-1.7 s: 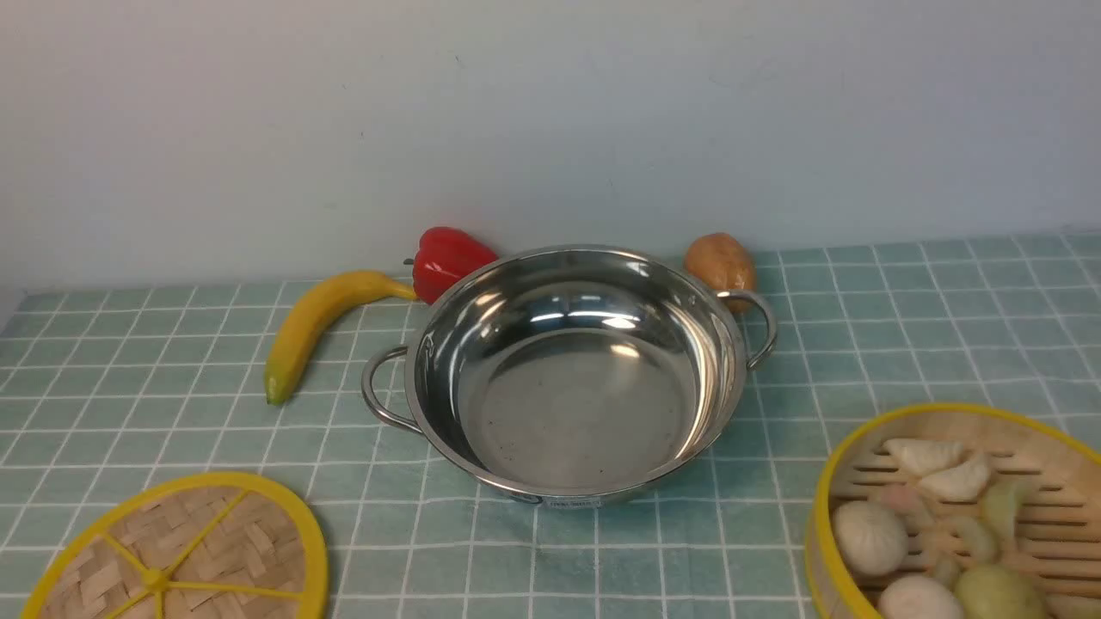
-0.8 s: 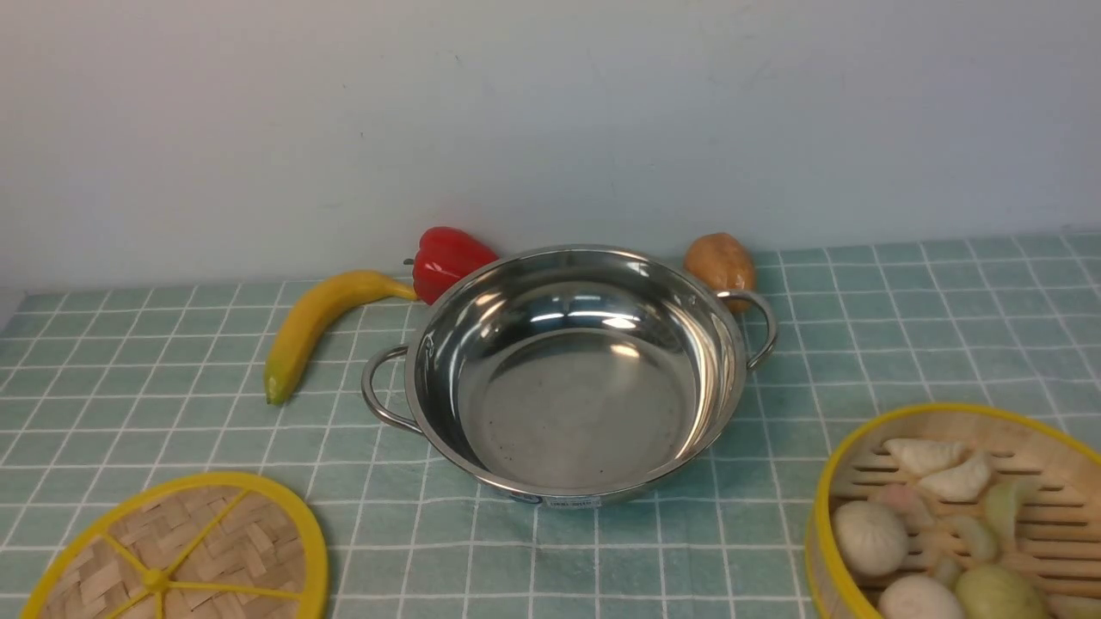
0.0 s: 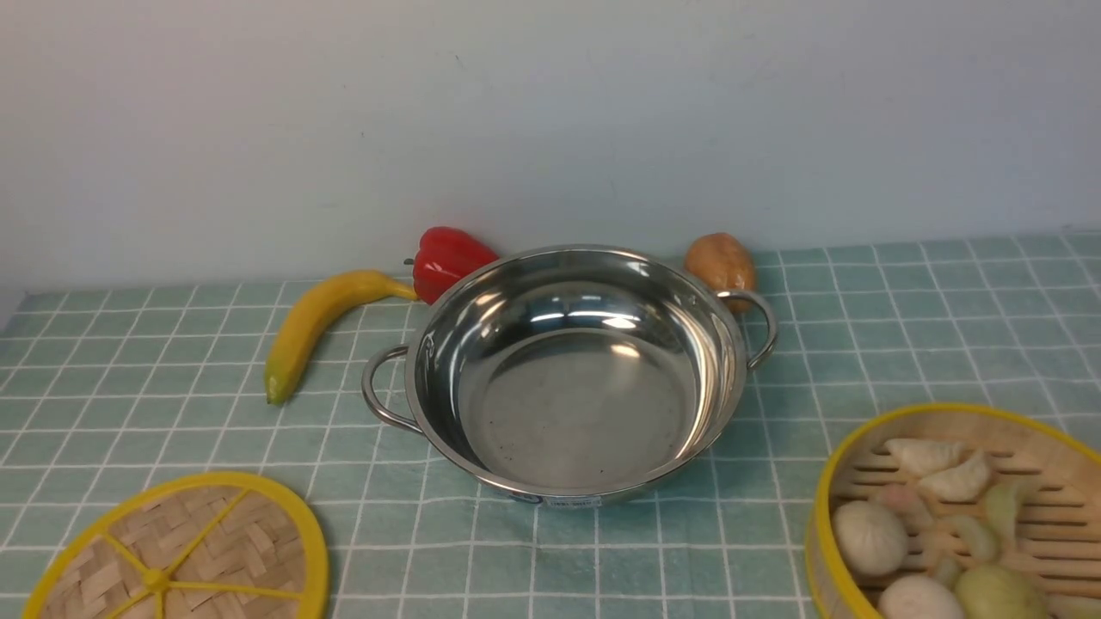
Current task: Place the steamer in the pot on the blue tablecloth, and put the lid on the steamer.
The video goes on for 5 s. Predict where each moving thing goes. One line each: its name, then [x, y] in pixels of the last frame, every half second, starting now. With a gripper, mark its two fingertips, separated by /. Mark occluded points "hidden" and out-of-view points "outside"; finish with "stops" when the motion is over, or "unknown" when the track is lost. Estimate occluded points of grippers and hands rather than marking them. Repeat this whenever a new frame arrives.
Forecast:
yellow-rimmed bamboo steamer with dumplings: [977, 536] [977, 536] [977, 536] [977, 536] [977, 536] [977, 536] [977, 536] [987, 543] [1002, 471] [836, 392] [625, 319]
robot's right gripper: outside outside outside/[1084, 611] outside outside outside outside outside outside [872, 450]/[875, 433] [615, 399]/[615, 384]

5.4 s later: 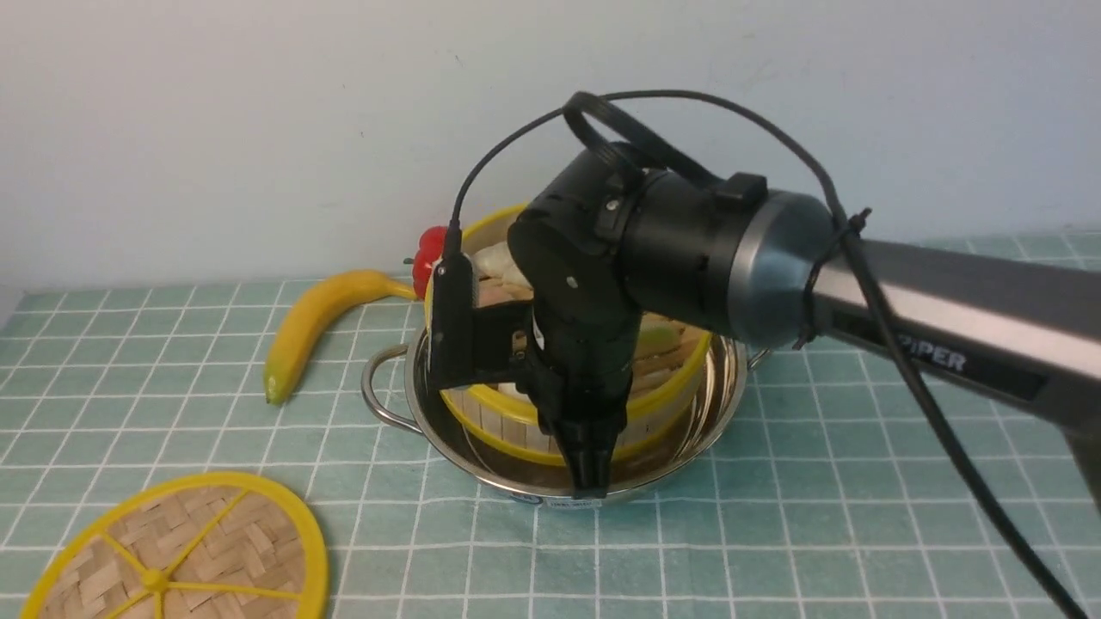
yellow-rimmed bamboo steamer with dumplings: [571, 332] [588, 356] [585, 366] [579, 371] stops
robot's right gripper: [577, 426]/[578, 413] [595, 447]/[596, 434] [587, 459]/[588, 446] [584, 474]/[585, 445] [535, 404]/[548, 345] [515, 227]/[516, 226] [495, 163]/[496, 162] [899, 19]/[910, 13] outside outside outside

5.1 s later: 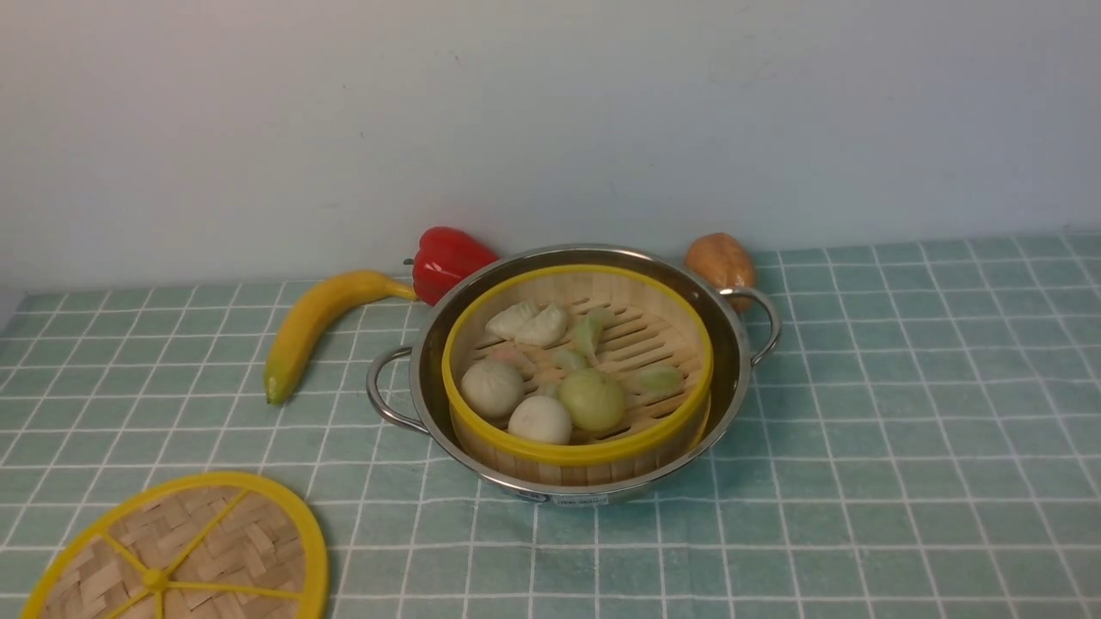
yellow-rimmed woven bamboo lid: [169, 590] [169, 590] [169, 590] [169, 590] [169, 590] [169, 590] [169, 590] [170, 591] [185, 535] [222, 360] [460, 290]
robot's left gripper: outside outside outside outside [34, 589]/[83, 582] [64, 536]/[107, 531] [107, 554]/[144, 550] [143, 589]/[178, 584] [151, 594]/[168, 592] [142, 372]/[158, 372] [445, 241]/[455, 251]

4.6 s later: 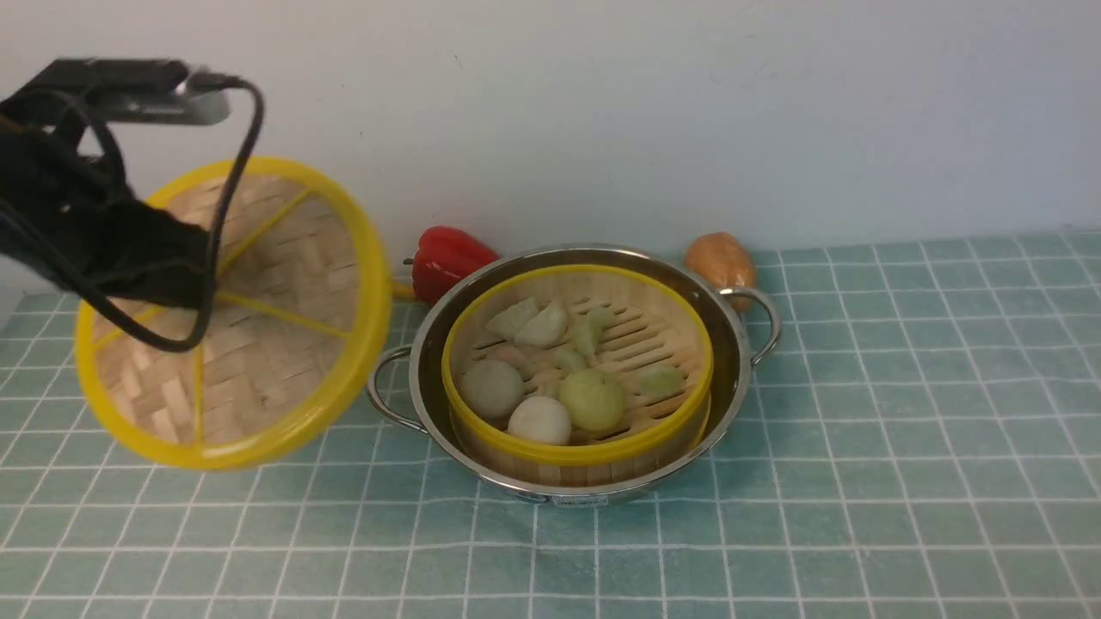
yellow-rimmed woven bamboo lid: [232, 313] [542, 282] [555, 306] [556, 317] [556, 323] [568, 327] [571, 335] [574, 345] stops
robot's left gripper: [175, 306]/[192, 308] [497, 253]/[507, 264] [541, 284]/[549, 296] [528, 277]/[536, 289] [535, 295]/[542, 308] [550, 289]/[557, 301] [560, 292]/[566, 305] [569, 305]/[575, 317] [570, 306]/[576, 318] [559, 276]/[582, 322] [516, 81]/[561, 150]

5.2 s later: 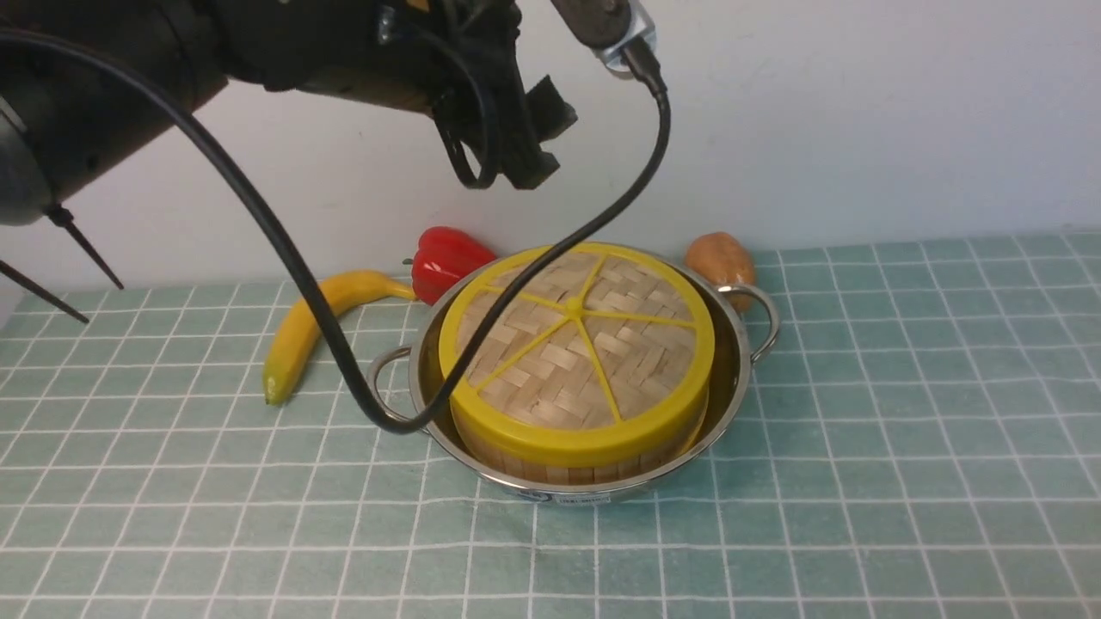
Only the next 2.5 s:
robot's left gripper: [515, 44]/[562, 116] [423, 88]/[484, 148] outside/[50, 412] outside/[75, 597] outside/[83, 612] outside

